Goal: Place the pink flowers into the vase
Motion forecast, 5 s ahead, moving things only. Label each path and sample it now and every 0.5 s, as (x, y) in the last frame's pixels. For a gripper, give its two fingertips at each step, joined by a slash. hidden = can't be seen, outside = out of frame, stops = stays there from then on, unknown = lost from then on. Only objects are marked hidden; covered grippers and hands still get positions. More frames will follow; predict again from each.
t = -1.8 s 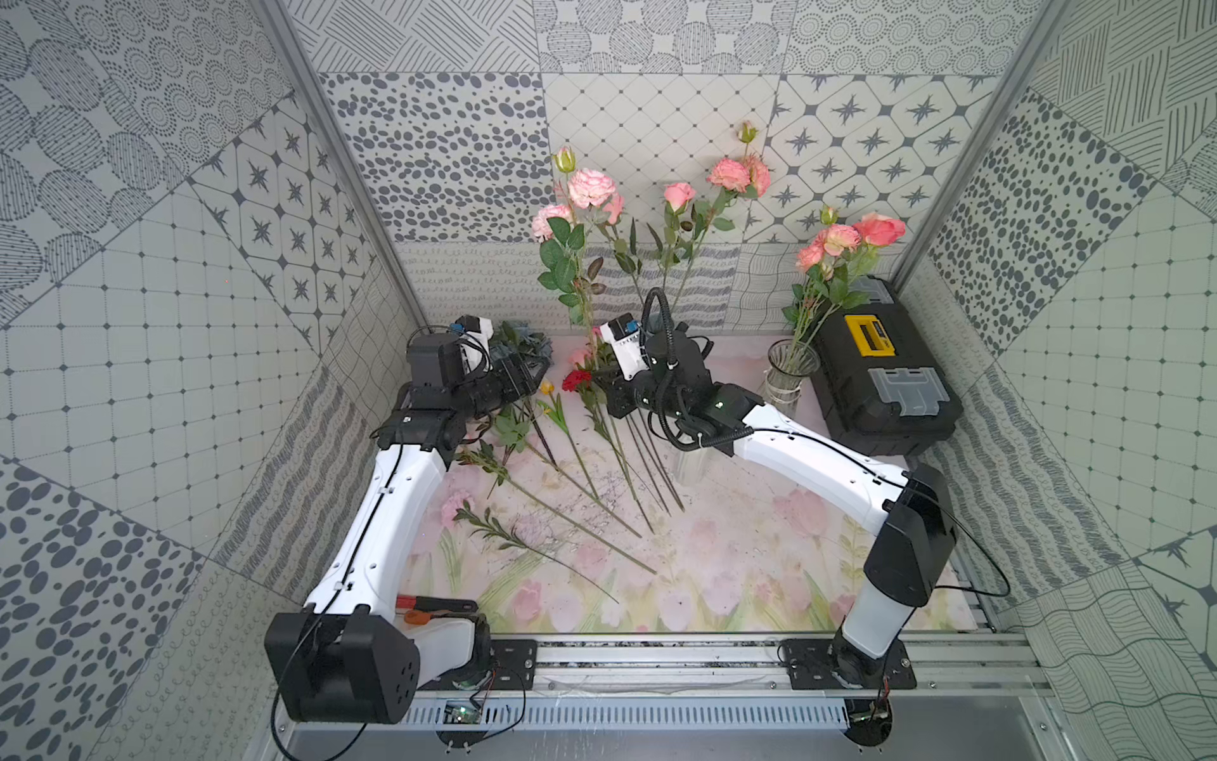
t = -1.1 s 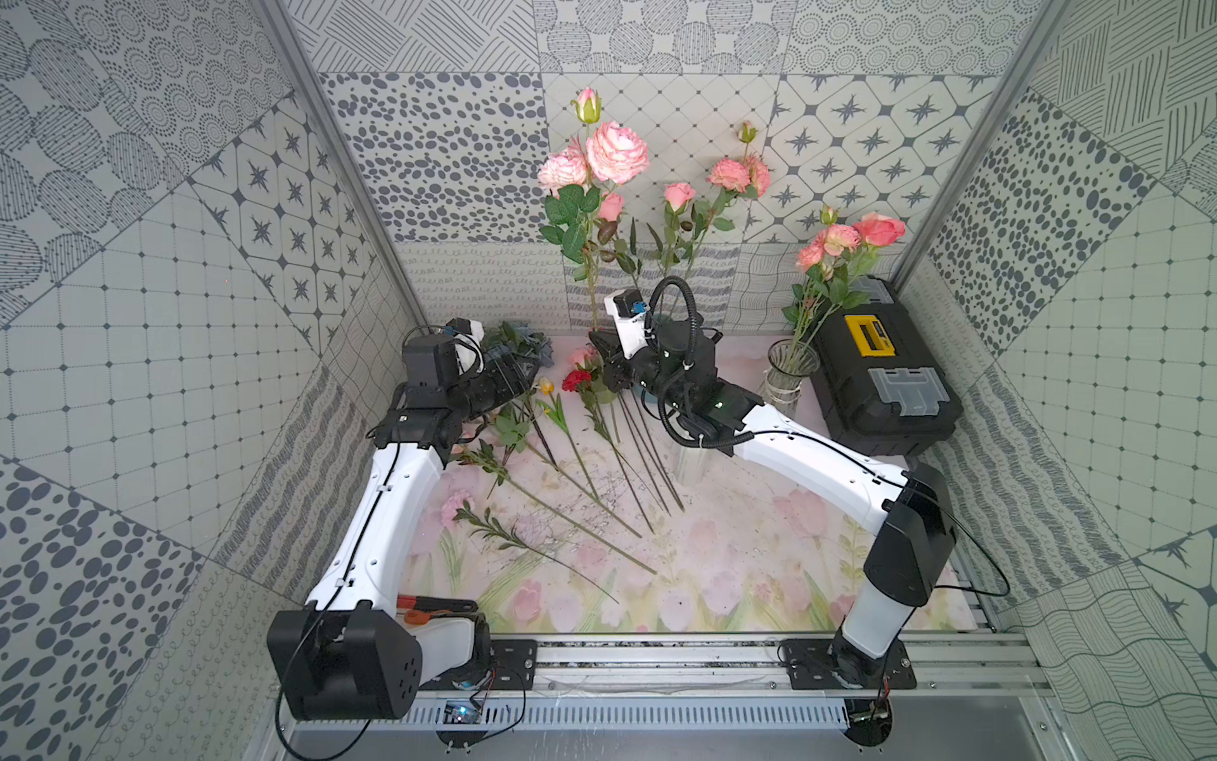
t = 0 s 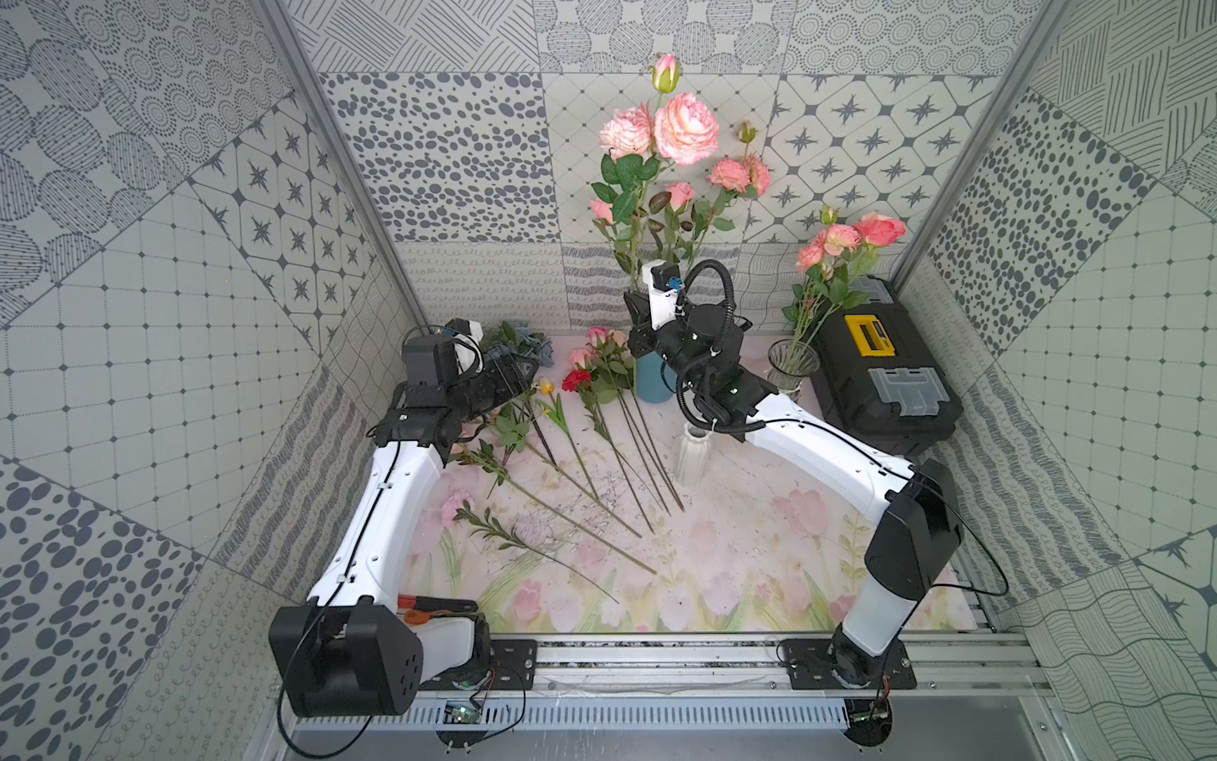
pale pink peony stem with bud: (650, 207) (681, 213) (719, 218) (730, 235) (736, 250) (747, 252) (789, 222) (831, 184) (871, 145) (898, 129) (911, 135)
robot's right gripper: (624, 295)/(626, 294) (660, 299)/(662, 298) (695, 299)/(697, 298) (710, 321)/(712, 321) (722, 332)/(724, 332) (737, 338)/(739, 337) (762, 318)/(765, 317) (787, 283)/(789, 283) (809, 254)/(812, 254) (826, 238)/(829, 238) (836, 234)/(839, 234)

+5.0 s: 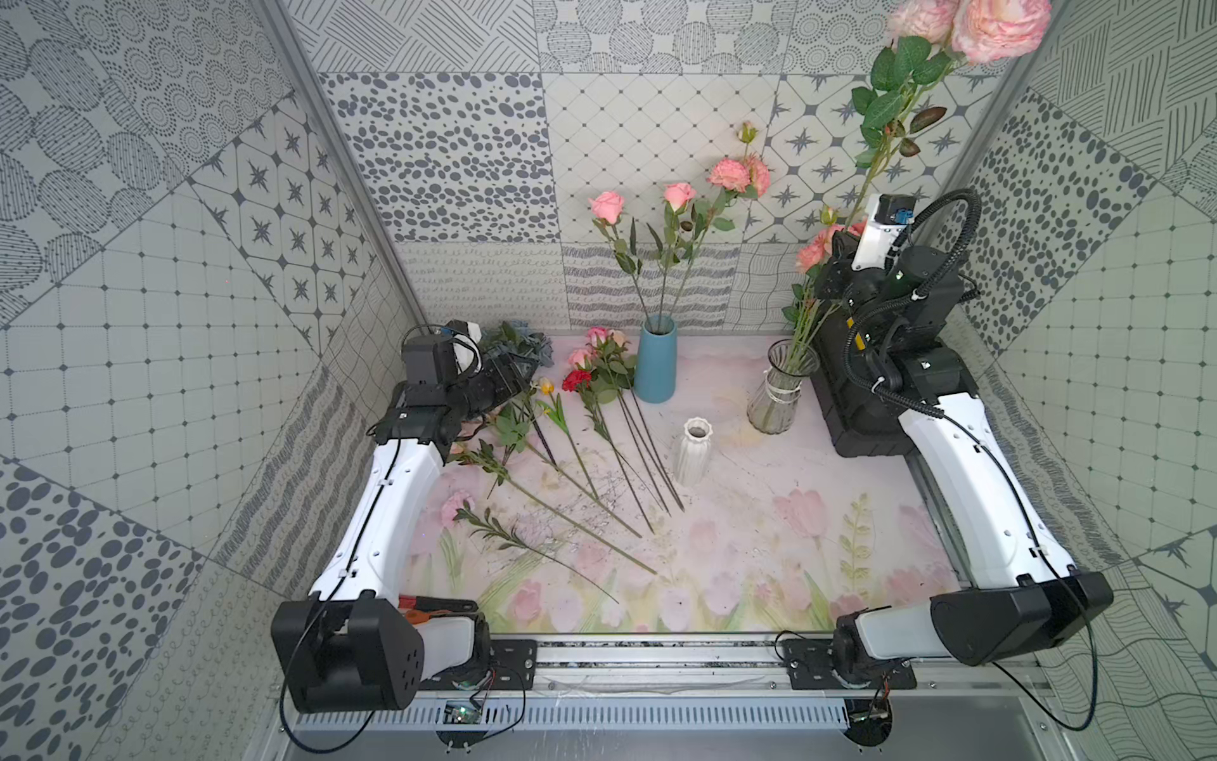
pale pink peony stem with bud: (911, 135) (882, 167) (867, 185) (849, 210) (834, 234) (830, 249) (827, 257) (825, 265) (825, 271) (819, 275) (789, 271)
robot's right gripper: (836, 234)/(839, 234) (826, 251)/(828, 251) (815, 265)/(817, 265) (801, 284)/(804, 284) (795, 301)/(798, 301) (796, 313)/(798, 312) (794, 328)/(796, 327) (792, 335)/(795, 335) (790, 338)/(792, 338) (786, 340)/(796, 340) (791, 334)/(808, 335)

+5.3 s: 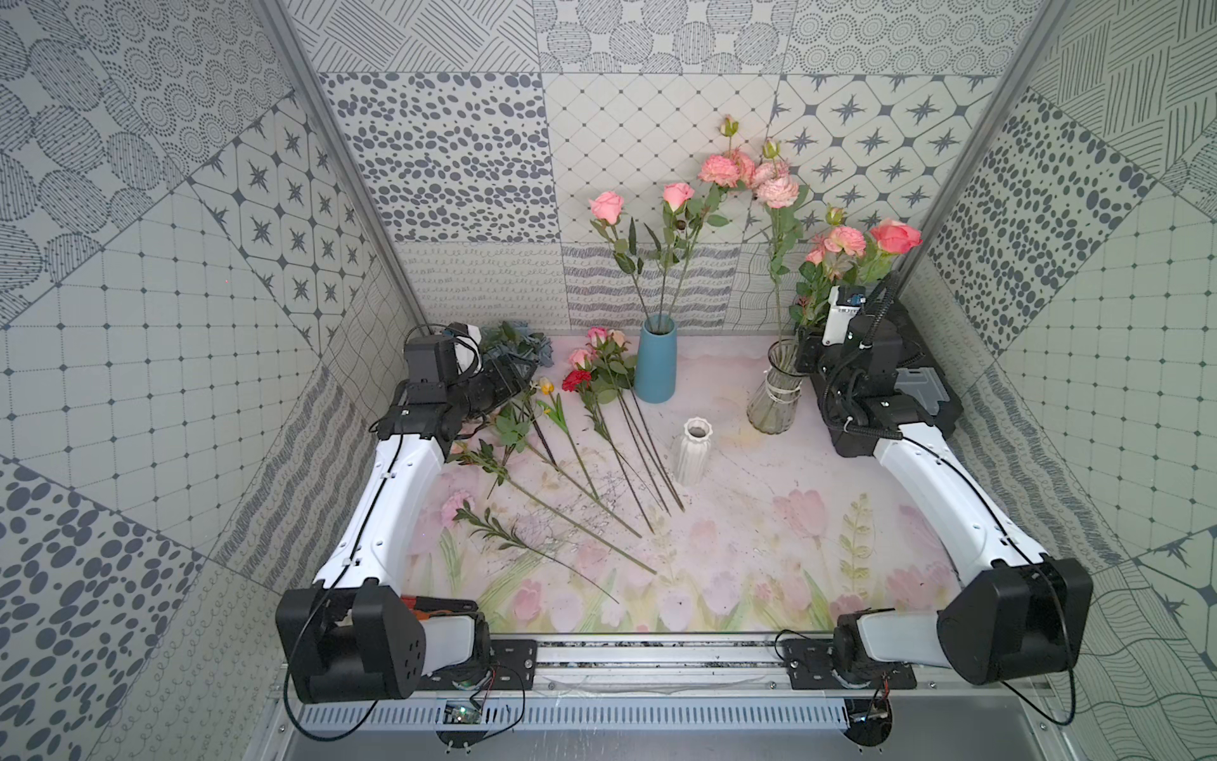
robot's left gripper: (512, 381)/(534, 365) (507, 380)/(530, 364) (501, 386)/(526, 370) (516, 389)/(546, 377) (550, 411)/(573, 403) (567, 418)/(582, 411) (579, 416)/(595, 407) (588, 418)/(602, 410) (591, 413)/(591, 413) (570, 405)/(571, 404) (568, 413)/(581, 405)
robot's right gripper: (803, 328)/(822, 329) (774, 335)/(795, 335) (724, 362)/(748, 358) (723, 389)/(754, 385) (737, 387)/(769, 385) stops

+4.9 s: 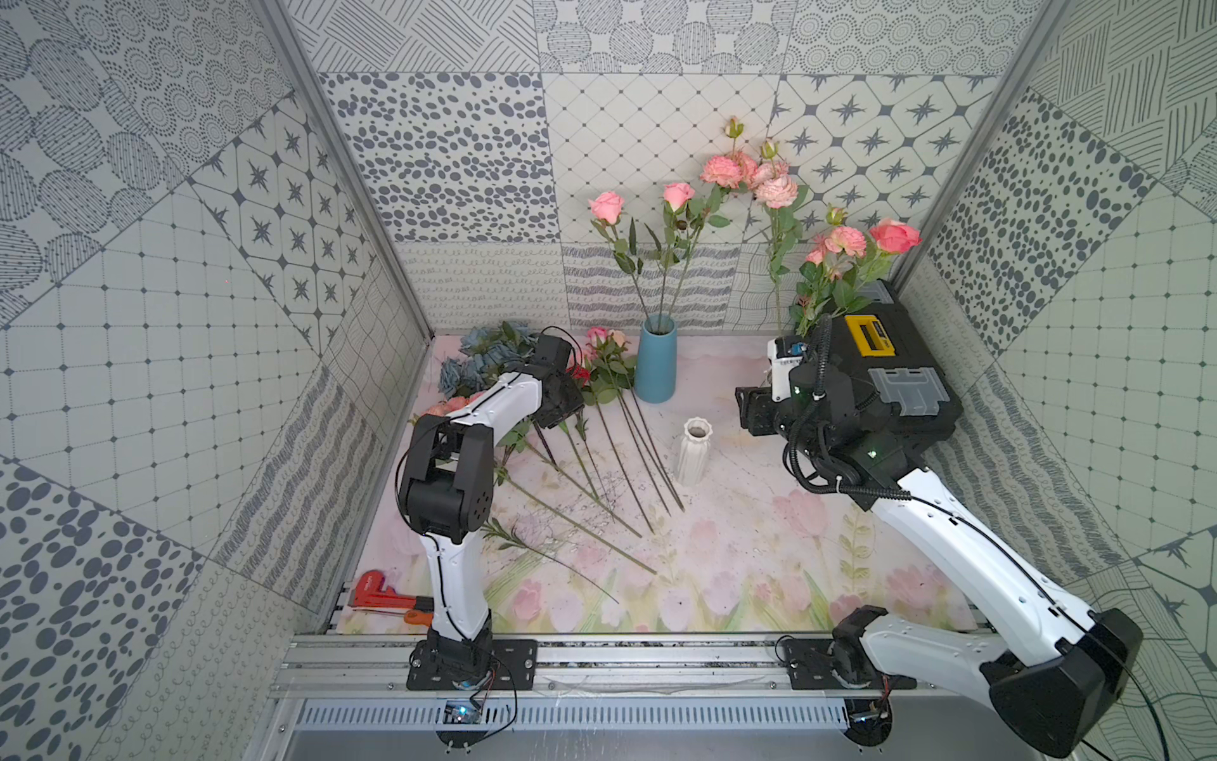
single pink rose: (612, 430) (612, 430) (612, 430) (616, 428) (612, 422) (590, 411) (622, 393) (650, 391) (661, 388) (665, 385) (676, 379)
robot's left gripper: (562, 417)/(578, 407) (592, 407)/(601, 402) (601, 413)/(609, 409) (606, 412)/(607, 412) (602, 401)/(602, 401) (585, 384)/(586, 384) (624, 363)/(624, 363) (657, 360)/(657, 360) (667, 359)/(667, 359) stops
robot's right gripper: (738, 390)/(771, 388) (738, 391)/(771, 388) (739, 391)/(772, 389) (744, 390)/(778, 388) (743, 390)/(777, 388) (732, 400)/(763, 396) (696, 404)/(717, 396) (665, 396)/(678, 390) (657, 392)/(666, 389) stops

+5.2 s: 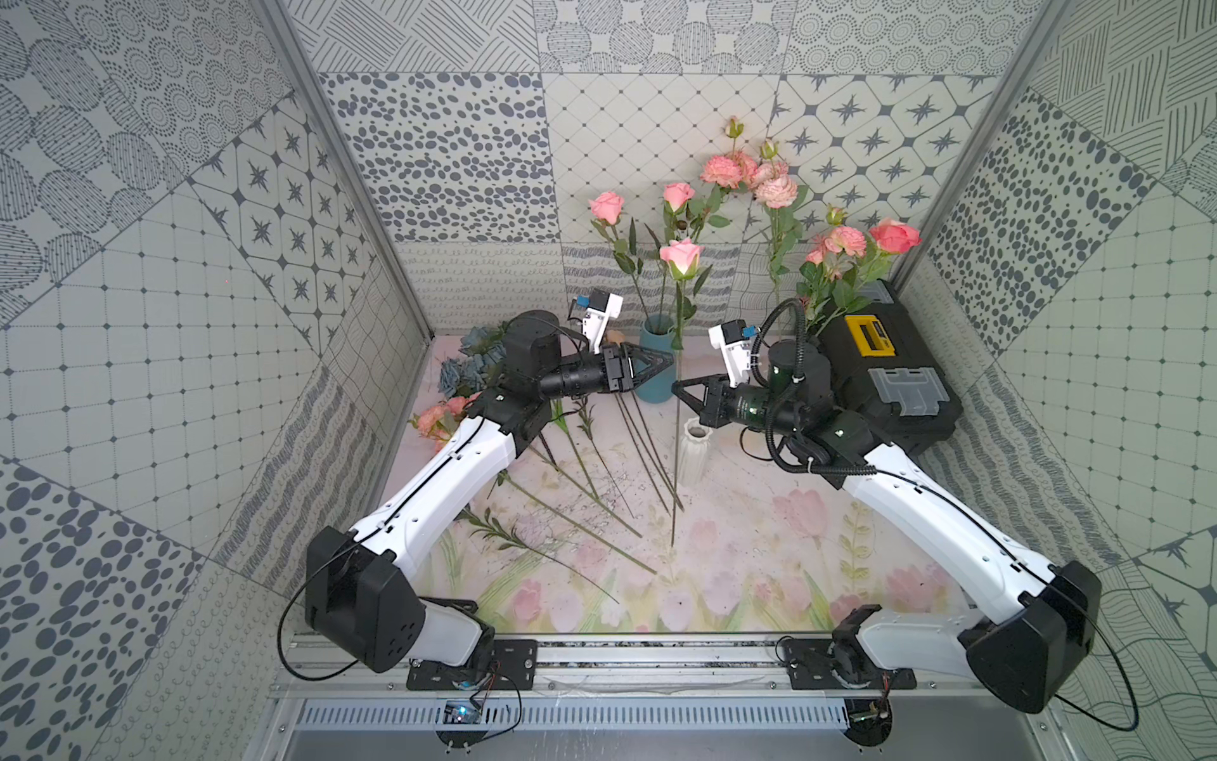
single pink rose: (681, 377) (750, 335) (769, 316) (774, 302) (775, 296) (772, 297) (780, 285) (782, 280) (753, 316) (731, 342) (716, 359)
robot's left gripper: (660, 361)/(671, 359) (632, 381)/(652, 377) (643, 415)/(668, 415) (658, 431)/(683, 432) (663, 431)/(688, 432) stops
robot's right gripper: (673, 388)/(674, 388) (736, 358)/(738, 357) (782, 327)/(784, 327) (774, 312)/(775, 312) (751, 322)/(753, 321) (746, 324)/(748, 324) (753, 318)/(754, 318) (753, 311)/(755, 311) (731, 339)/(733, 339) (713, 369)/(714, 369) (703, 376)/(716, 375)

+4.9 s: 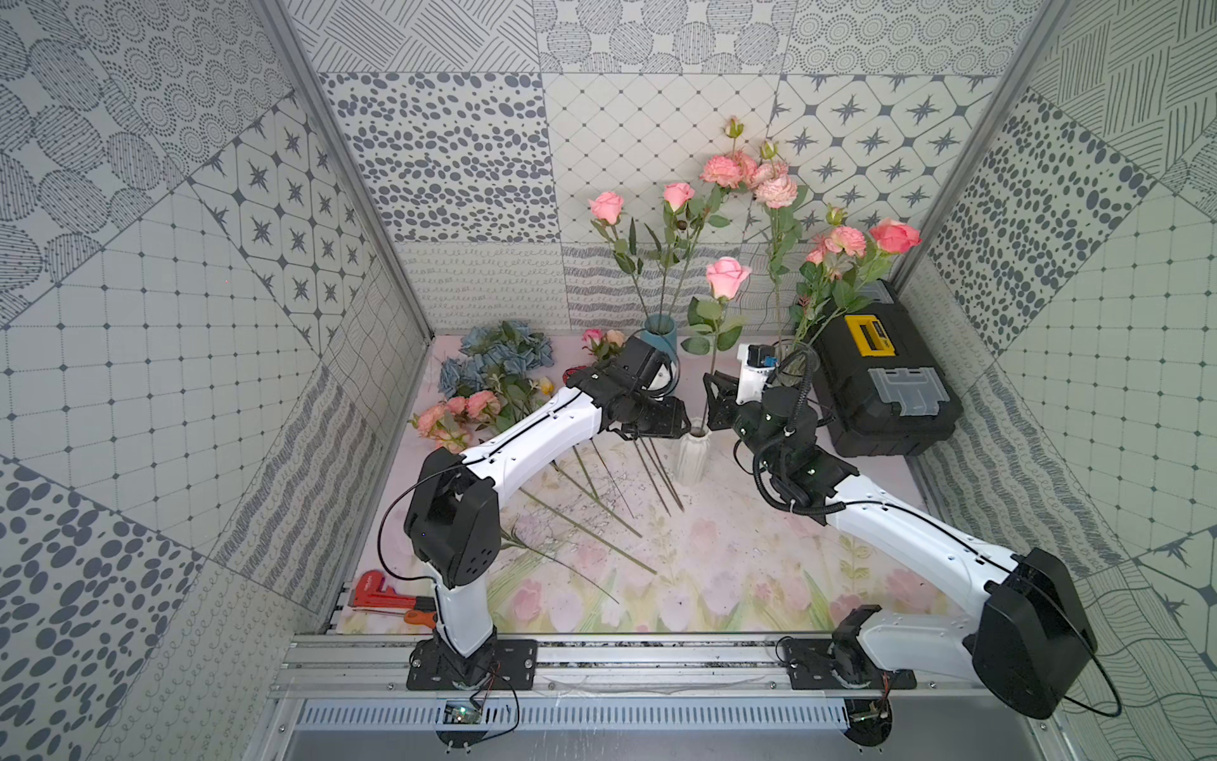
robot's left gripper: (667, 428)/(690, 429) (667, 428)/(690, 429) (658, 414)/(684, 414) (576, 400)/(603, 392) (491, 437)/(511, 421) (497, 456)/(508, 446) (525, 445)/(534, 435) (533, 447)/(542, 437) stops
robot's right gripper: (705, 376)/(714, 375) (715, 373)/(733, 371) (725, 384)/(746, 381) (728, 394)/(750, 391) (734, 402)/(756, 399) (744, 407)/(767, 405) (750, 409)/(772, 407) stops

